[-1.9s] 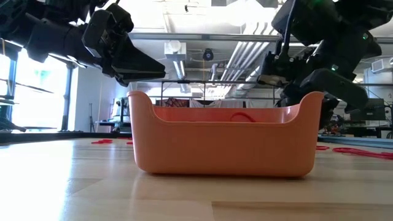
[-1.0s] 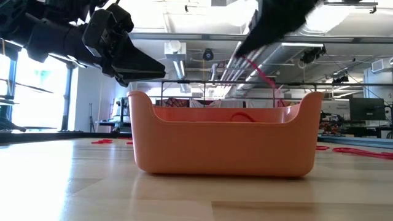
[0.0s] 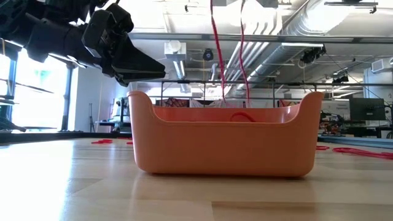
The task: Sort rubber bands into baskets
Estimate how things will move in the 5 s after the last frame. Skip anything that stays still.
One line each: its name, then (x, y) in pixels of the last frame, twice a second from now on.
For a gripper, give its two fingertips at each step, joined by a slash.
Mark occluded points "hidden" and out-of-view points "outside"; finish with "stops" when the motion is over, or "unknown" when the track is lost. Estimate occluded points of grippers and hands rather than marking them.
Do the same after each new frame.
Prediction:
red rubber band: (231, 48) (223, 64) (217, 77) hidden hidden hidden hidden hidden hidden hidden hidden
robot's right gripper: outside outside (213, 40)/(213, 40) (210, 58)/(210, 58) (223, 81)/(221, 84) (243, 79)/(236, 89) (267, 112)/(271, 112) (272, 131)/(280, 130) (270, 133)/(278, 133) (269, 145)/(277, 144) (273, 146)/(273, 146)

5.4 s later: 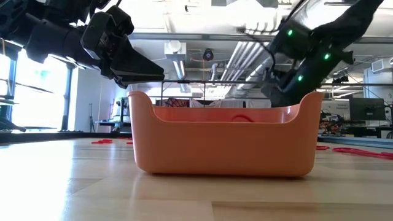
red rubber band: hidden hidden hidden hidden (260, 97) (246, 65) (235, 41) hidden hidden hidden hidden
robot's right gripper: (266, 127)/(266, 127) (269, 129)/(273, 129) (267, 144)/(271, 144) (264, 136)/(264, 136) (256, 89)/(256, 89) (242, 15)/(242, 15) outside (242, 68)/(242, 68) (240, 57)/(233, 68) (263, 80)/(260, 82) (286, 128)/(286, 128)

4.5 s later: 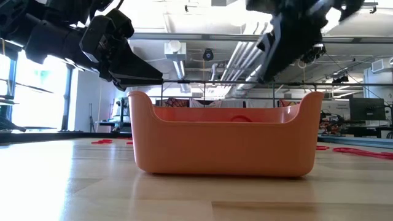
red rubber band: (313, 148) (313, 148) (313, 148) (313, 148) (312, 144) (300, 126) (287, 108) (279, 43) (254, 61) hidden hidden
robot's left gripper: (163, 81)/(162, 77) (162, 82)/(162, 78) (162, 82)/(161, 78) (162, 82)/(161, 78) (162, 82)/(161, 78) (162, 82)/(162, 78) (162, 82)/(162, 78) (162, 82)/(162, 78) (163, 81)/(162, 77) (163, 81)/(162, 77) (161, 95)/(163, 93)
robot's right gripper: (263, 80)/(260, 82) (286, 128)/(286, 128) (318, 134)/(319, 134) (315, 151)/(322, 148) (315, 151)/(315, 150) (303, 123)/(303, 123) (291, 79)/(291, 79) outside outside (229, 67)/(229, 68) (236, 62)/(224, 79)

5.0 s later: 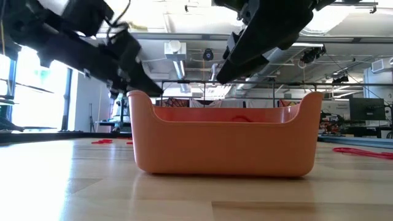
red rubber band: (131, 139) (131, 139) (131, 139) (131, 139) (131, 139) (131, 139) (134, 138) hidden (167, 91) (189, 64) (208, 53)
robot's left gripper: (161, 95)/(163, 93) (146, 119)/(147, 119) (129, 117)/(130, 117) (124, 127)/(126, 128) (131, 136)/(134, 137) (133, 138)/(136, 139) (134, 139)/(135, 140) (140, 118)/(140, 118) (166, 80)/(166, 80) (188, 48)/(188, 48) outside
robot's right gripper: (236, 62)/(224, 79) (240, 89)/(239, 90) (252, 86)/(252, 86) (257, 79)/(257, 79) (257, 80)/(257, 80) (258, 82)/(258, 82) (258, 83)/(258, 83) (260, 86)/(260, 86) (265, 97)/(265, 97) stops

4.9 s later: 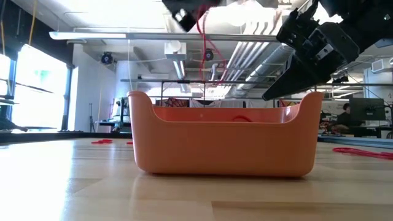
red rubber band: (210, 45) (202, 83) (193, 120) (192, 127) stops
red rubber band: (362, 152) (362, 152) (362, 152) (362, 152) (362, 152) (362, 152) (362, 152) (340, 130) (319, 107) (302, 79) (291, 59)
red rubber band: (365, 153) (365, 153) (365, 153) (365, 153) (365, 153) (365, 153) (365, 153) (351, 152) (337, 150) (324, 150) (320, 154)
robot's left gripper: (219, 5)/(219, 5) (207, 50)/(207, 50) (200, 100)/(197, 96) (221, 65)/(211, 53) (214, 30)/(204, 16) (199, 37)/(189, 24) (198, 39)/(188, 25) (198, 36)/(188, 22) (201, 40)/(192, 27) (202, 40)/(193, 28) (201, 43)/(192, 31)
robot's right gripper: (265, 97)/(265, 97) (266, 98)/(266, 98) (275, 103)/(275, 103) (303, 119)/(301, 123) (350, 147)/(351, 145) (348, 148)/(349, 145) (349, 149)/(350, 148) (327, 122)/(327, 122) (305, 69)/(305, 69) (293, 28)/(293, 28) outside

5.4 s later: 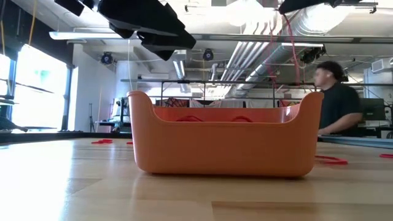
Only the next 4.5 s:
red rubber band: (283, 50) (255, 26) (261, 64) (252, 87) (262, 113) (267, 116) (270, 112) (275, 114) (278, 117) (278, 117)
robot's left gripper: (194, 44)/(184, 32) (191, 47)/(185, 41) (173, 39)/(171, 35) (166, 78)/(165, 76) (168, 89)/(168, 88) (162, 99)/(162, 99) (156, 108)/(156, 108) (151, 117)/(152, 117) (144, 132)/(146, 135) (143, 146)/(145, 148)
robot's right gripper: (281, 10)/(281, 10) outside (243, 11)/(243, 11) (231, 30)/(231, 30) (221, 5)/(221, 7) (253, 74)/(253, 74) (265, 101)/(265, 101) (287, 95)/(287, 95) (294, 72)/(294, 72) (315, 67)/(315, 67)

